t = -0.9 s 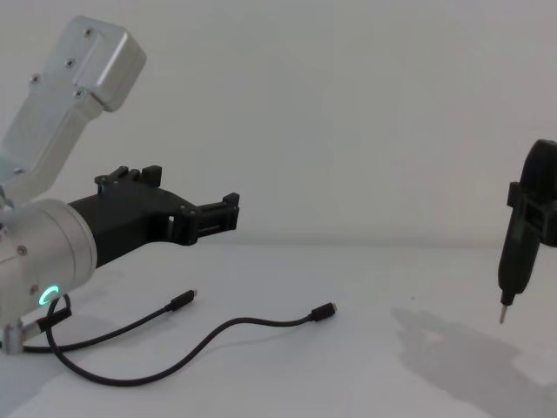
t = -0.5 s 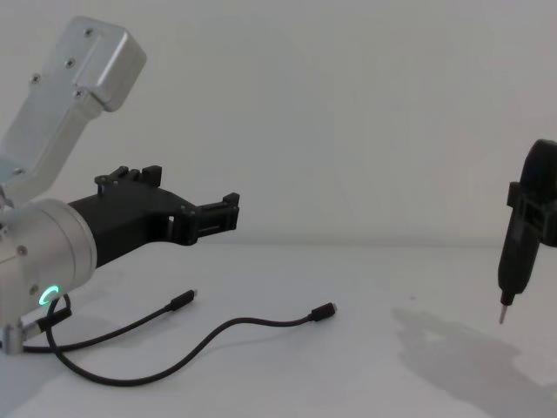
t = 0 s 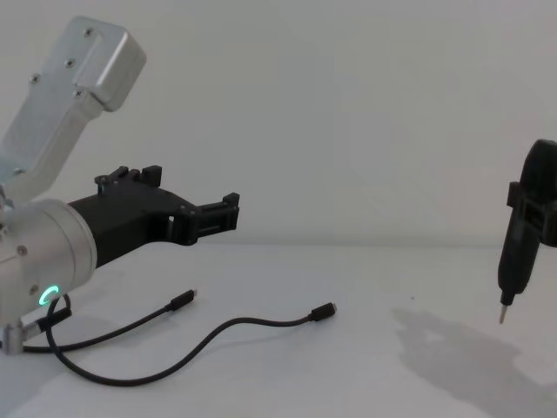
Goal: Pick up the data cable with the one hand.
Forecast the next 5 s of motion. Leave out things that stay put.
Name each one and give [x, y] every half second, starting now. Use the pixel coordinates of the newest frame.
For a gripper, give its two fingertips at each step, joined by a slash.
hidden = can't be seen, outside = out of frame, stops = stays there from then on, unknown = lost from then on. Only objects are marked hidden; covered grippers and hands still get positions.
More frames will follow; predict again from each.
black voltage tester pen: [527, 223] [527, 223] [515, 203] [489, 155] [473, 124] [471, 116] stops
left gripper: [233, 206]/[154, 174] [246, 203]/[170, 170] [273, 208]/[201, 176] [307, 233]/[243, 205] [315, 278]/[259, 251] [288, 329]/[240, 299] [272, 334]/[225, 300] [272, 342]/[225, 303] [272, 349]/[225, 307] [263, 351]/[227, 320] [249, 343]/[235, 328]
right gripper: [513, 195]/[534, 193] [513, 195]/[534, 193] [502, 175]/[523, 174] [478, 129]/[499, 128] [464, 98]/[485, 98] [461, 90]/[482, 90] stops

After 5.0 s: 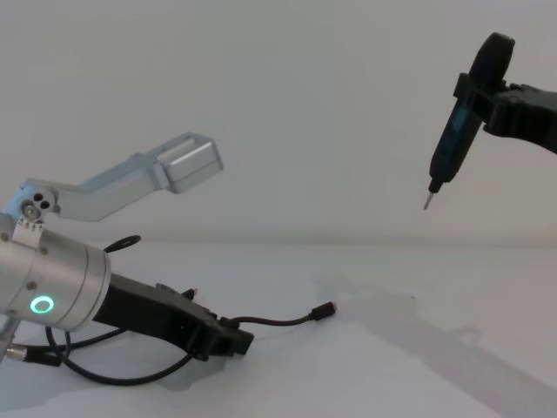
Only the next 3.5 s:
black voltage tester pen: [470, 113] [464, 119] [424, 146] [401, 172] [384, 201] [368, 218] [359, 227] [354, 227]
right gripper: [460, 86]/[480, 86] [453, 93]/[474, 93] [414, 121]/[435, 121] [391, 148]/[412, 147] [372, 177]/[393, 176] [358, 193]/[378, 193] [348, 202]/[369, 202] [343, 203]/[364, 203]

